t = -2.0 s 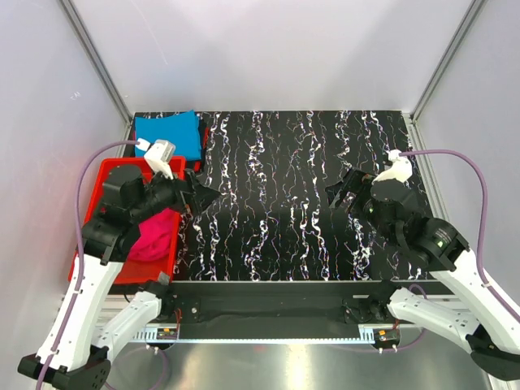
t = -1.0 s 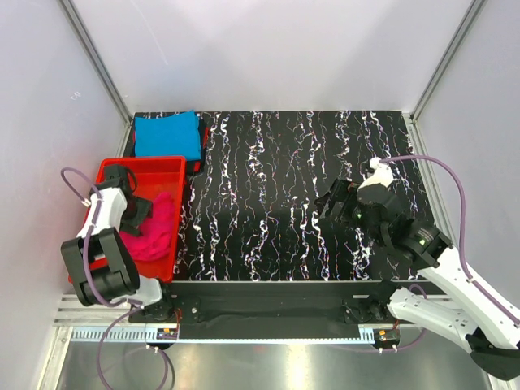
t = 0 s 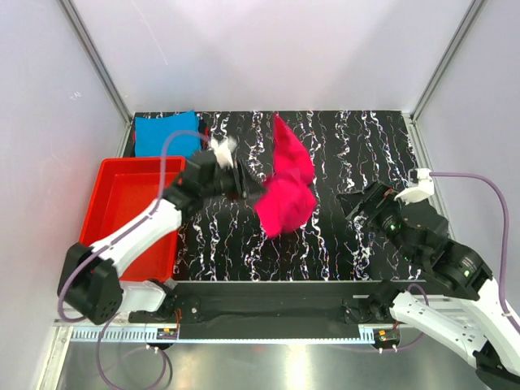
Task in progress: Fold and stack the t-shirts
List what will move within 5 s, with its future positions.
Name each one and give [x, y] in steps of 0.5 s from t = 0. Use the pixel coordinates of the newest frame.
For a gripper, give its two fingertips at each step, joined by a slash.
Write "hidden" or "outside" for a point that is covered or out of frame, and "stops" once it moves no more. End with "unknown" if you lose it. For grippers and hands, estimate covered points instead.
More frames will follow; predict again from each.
pink t-shirt: [287, 185] [290, 201] [290, 201] [290, 199] [296, 197] [322, 198] [319, 201] [319, 201] [319, 201] [315, 201] [304, 212]
robot's left gripper: [261, 191]/[267, 189] [241, 197]/[258, 197] [245, 204]/[264, 201] [260, 194]/[275, 189] [266, 175]/[268, 174] [264, 177]/[271, 176] [287, 229]/[296, 233] [293, 232]/[302, 240] [293, 237]/[302, 246] [291, 235]/[291, 235] [231, 194]/[231, 194]
robot's right gripper: [338, 194]/[361, 203] [304, 191]/[324, 195] [303, 160]/[316, 164] [308, 164]/[318, 171] [330, 154]/[330, 154] [343, 182]/[343, 182] [346, 202]/[346, 202] [343, 200]/[343, 200] [344, 197]/[344, 197] [346, 197]/[346, 197] [350, 232]/[351, 233]

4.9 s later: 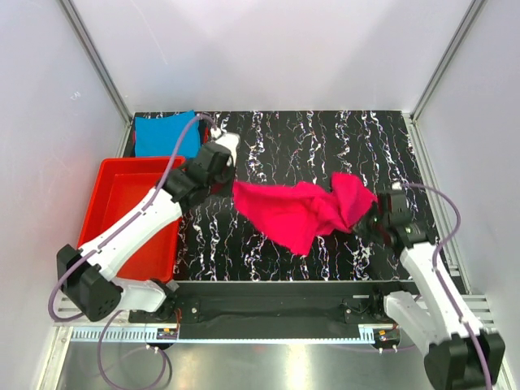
pink t-shirt: [304, 211] [308, 218] [309, 219] [304, 206] [292, 167] [297, 178] [290, 181] [284, 185] [287, 164] [298, 123] [291, 169]
robot's left gripper: [231, 185]/[231, 185] [232, 209]/[232, 209] [238, 211]/[238, 211] [230, 184]/[230, 184] [208, 150]/[208, 150] [206, 212]/[206, 212] [200, 206]/[200, 206] [193, 181]/[193, 181] [182, 141]/[182, 141] [167, 109]/[167, 109] [208, 226]/[208, 226]
robot's right gripper: [350, 228]/[350, 228] [344, 192]/[354, 198] [319, 180]/[334, 180] [337, 160]/[337, 160] [401, 105]/[401, 105] [386, 198]/[387, 199] [341, 155]/[356, 160] [303, 156]/[316, 157] [301, 155]/[301, 155] [355, 80]/[355, 80] [347, 222]/[355, 226]

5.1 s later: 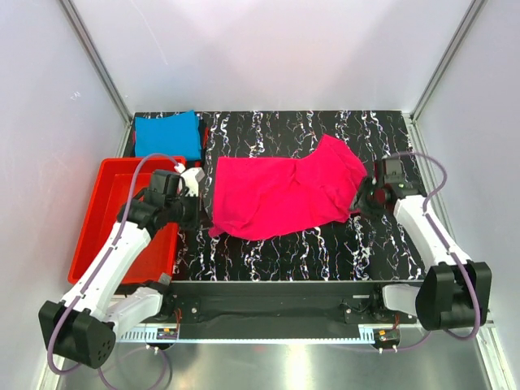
pink t-shirt: [288, 191] [288, 191] [288, 191] [288, 191] [288, 191] [291, 188] [291, 186] [285, 188] [285, 188] [287, 186] [292, 177]
robot's left gripper: [212, 224]/[212, 224] [218, 219]/[218, 219] [218, 221]/[218, 221] [218, 221]/[218, 221] [219, 221]/[219, 221] [216, 220]/[216, 220] [205, 214]/[205, 214] [208, 213]/[208, 213] [210, 212]/[210, 212] [210, 212]/[210, 212] [192, 172]/[192, 172]
robot's right gripper: [349, 210]/[361, 216] [328, 168]/[339, 170] [326, 158]/[338, 156] [326, 158]/[337, 156] [324, 150]/[327, 150] [334, 133]/[334, 133] [344, 150]/[344, 150] [344, 208]/[354, 211] [348, 202]/[357, 206] [347, 203]/[353, 207] [372, 171]/[372, 171]

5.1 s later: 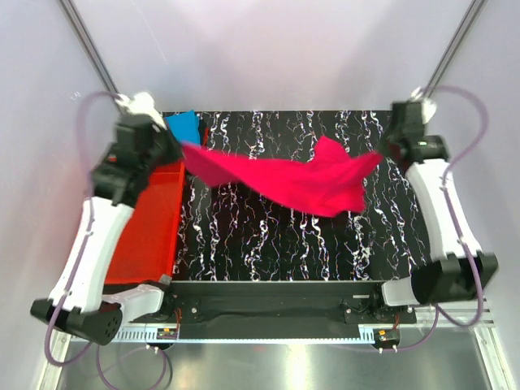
pink t-shirt: [292, 175] [283, 170] [281, 183] [307, 170] [340, 151] [345, 225] [305, 189] [304, 164] [288, 168] [308, 177] [322, 218]
robot's left gripper: [181, 146]/[181, 146] [117, 115]/[117, 115] [166, 107]/[166, 107] [157, 77]/[157, 77] [147, 122]/[147, 122] [178, 126]/[178, 126] [201, 119]/[201, 119] [190, 118]/[190, 118] [187, 122]/[187, 122] [169, 113]/[169, 113] [153, 131]/[153, 131]
robot's right gripper: [385, 150]/[385, 150] [476, 110]/[476, 110] [418, 76]/[418, 76] [458, 27]/[458, 27] outside outside [417, 63]/[417, 63] [338, 90]/[338, 90] [394, 112]/[394, 112] [496, 104]/[496, 104] outside

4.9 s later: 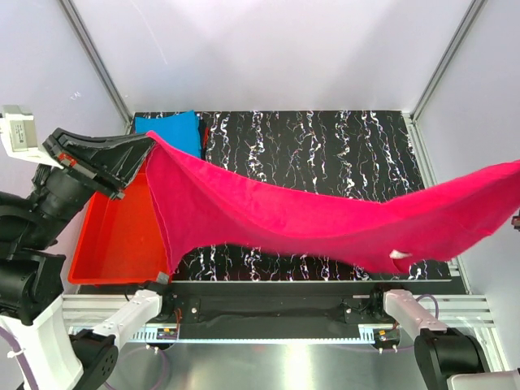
pink t-shirt: [321, 218] [321, 219] [300, 204] [288, 174] [287, 177] [283, 184] [282, 188] [298, 189] [317, 190] [311, 178] [309, 177]
robot's left gripper: [153, 131]/[153, 131] [187, 106]/[187, 106] [206, 130]/[206, 130] [203, 109]/[203, 109] [206, 114]/[206, 114] [209, 118]/[209, 118] [221, 137]/[221, 137] [237, 139]/[237, 139] [233, 129]/[233, 129] [225, 116]/[225, 116] [216, 111]/[216, 111]
robot's right gripper: outside outside [389, 104]/[389, 104] [386, 89]/[386, 89] [391, 112]/[391, 112] [367, 154]/[367, 154] [356, 181]/[356, 181] [374, 181]/[374, 181] [402, 172]/[402, 172] [415, 119]/[415, 119] [408, 107]/[408, 107]

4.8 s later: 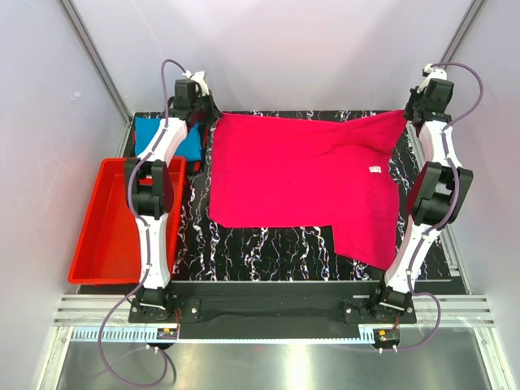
pink t-shirt: [310, 177] [308, 176] [308, 183] [308, 192] [308, 195] [307, 195] [304, 198] stops
robot's left gripper: [221, 115]/[221, 115] [218, 114]/[218, 114] [217, 129]/[217, 129] [214, 144]/[214, 144] [215, 163]/[216, 163] [210, 177]/[210, 177] [201, 158]/[201, 158] [204, 183]/[204, 183] [198, 186]/[204, 189] [217, 174]/[224, 175] [236, 171]/[242, 170]
robot's right gripper: [408, 110]/[408, 110] [405, 110]/[405, 110] [406, 119]/[406, 119] [403, 144]/[403, 144] [401, 154]/[401, 154] [395, 173]/[395, 173] [399, 167]/[399, 167] [399, 178]/[399, 178] [398, 183]/[401, 185] [381, 165]/[392, 169] [371, 164]/[379, 167]

